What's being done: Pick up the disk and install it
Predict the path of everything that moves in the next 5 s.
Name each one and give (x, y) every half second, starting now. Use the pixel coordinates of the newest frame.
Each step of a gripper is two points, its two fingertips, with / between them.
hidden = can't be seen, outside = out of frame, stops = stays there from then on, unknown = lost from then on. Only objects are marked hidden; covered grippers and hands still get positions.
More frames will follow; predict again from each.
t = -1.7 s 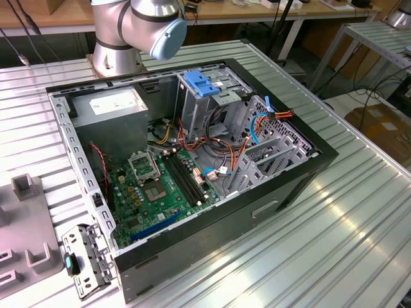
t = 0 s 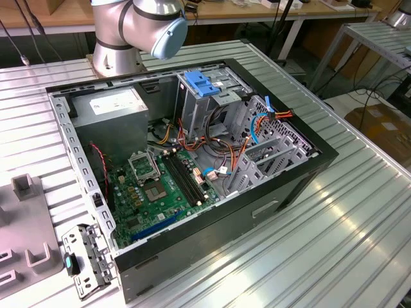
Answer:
hard disk in blue caddy: hidden hidden hidden (4, 98) (5, 95) (6, 95) (7, 93) (8, 91) (10, 83) (13, 74) (16, 68)

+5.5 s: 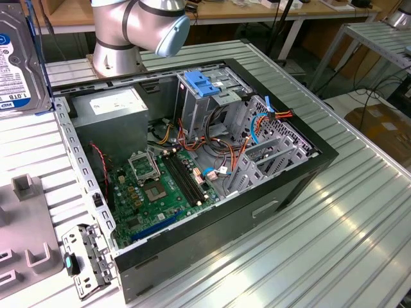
hard disk in blue caddy: (19, 63) (22, 62) (25, 62) (27, 61) (30, 60) (37, 59) (45, 58) (52, 58) (60, 57) (68, 55) (76, 54)
gripper: outside outside outside outside outside outside outside/(2, 43) (12, 30)/(15, 41) (21, 29)/(25, 40) (29, 28)/(33, 39) (40, 27)/(44, 38)

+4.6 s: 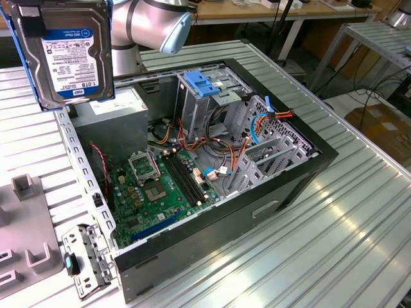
hard disk in blue caddy: (69, 55) (77, 54) (84, 54) (89, 53) (98, 55) (107, 56) (116, 57) (124, 58) (129, 58) (135, 57) (137, 56)
gripper: (32, 28)/(36, 39) (41, 27)/(45, 38) (49, 27)/(54, 37) (56, 27)/(60, 38) (60, 31)/(65, 42) (70, 33)/(76, 45) (83, 34)/(89, 45) (96, 35)/(103, 46) (108, 35)/(114, 45) (111, 34)/(117, 45) (111, 34)/(118, 45)

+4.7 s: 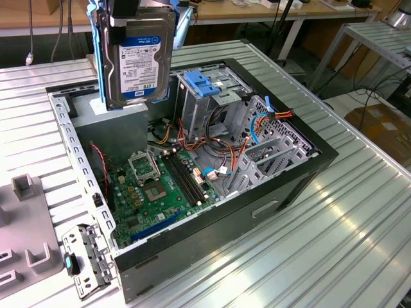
hard disk in blue caddy: (137, 56) (138, 56) (138, 57) (140, 58) (142, 60) (144, 63) (146, 66) (149, 68) (155, 68) (161, 69) (166, 69)
gripper: (111, 34)/(117, 45) (112, 34)/(118, 45) (112, 34)/(119, 44) (113, 35)/(120, 45) (115, 38)/(122, 48) (117, 41)/(125, 52) (120, 44)/(127, 54) (122, 46)/(130, 58) (126, 48)/(134, 59) (133, 49)/(141, 60) (141, 48)/(149, 59)

